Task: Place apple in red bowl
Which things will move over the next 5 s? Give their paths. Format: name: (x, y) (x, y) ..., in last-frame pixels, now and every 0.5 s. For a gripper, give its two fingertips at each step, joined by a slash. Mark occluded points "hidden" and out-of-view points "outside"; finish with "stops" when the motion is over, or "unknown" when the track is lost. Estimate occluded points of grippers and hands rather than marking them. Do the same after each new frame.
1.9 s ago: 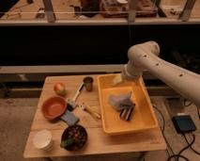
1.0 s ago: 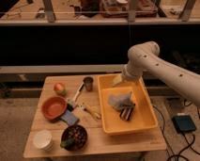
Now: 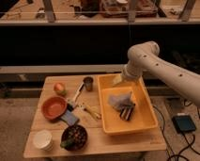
robot's right gripper: (133, 84)/(113, 86) (139, 83)/(118, 86) (128, 79)/(107, 83) (108, 76)/(88, 82) (88, 76)/(69, 82) (78, 76)/(60, 84) (77, 77)/(59, 85) (76, 76)/(57, 84) (66, 73)/(48, 81) (66, 76)/(48, 83) (64, 78)/(46, 85)

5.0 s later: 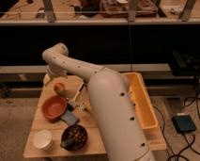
robot's right gripper: (64, 78)/(46, 85) (64, 81)/(46, 88) (64, 83)/(46, 89) (64, 84)/(46, 91) (65, 84)/(47, 91) (63, 85)/(50, 90) (63, 85)/(50, 90) (63, 84)/(49, 90) (61, 85)/(47, 90) (61, 85)/(47, 91) (58, 87)/(51, 90)

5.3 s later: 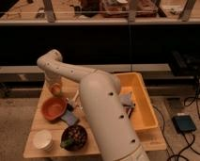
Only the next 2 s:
red apple: (55, 88) (57, 83) (56, 83) (54, 90) (53, 100)
robot's right gripper: (58, 86)/(51, 89) (58, 83)/(52, 85) (59, 77)/(52, 80) (52, 90)/(45, 93) (54, 96)/(42, 103)

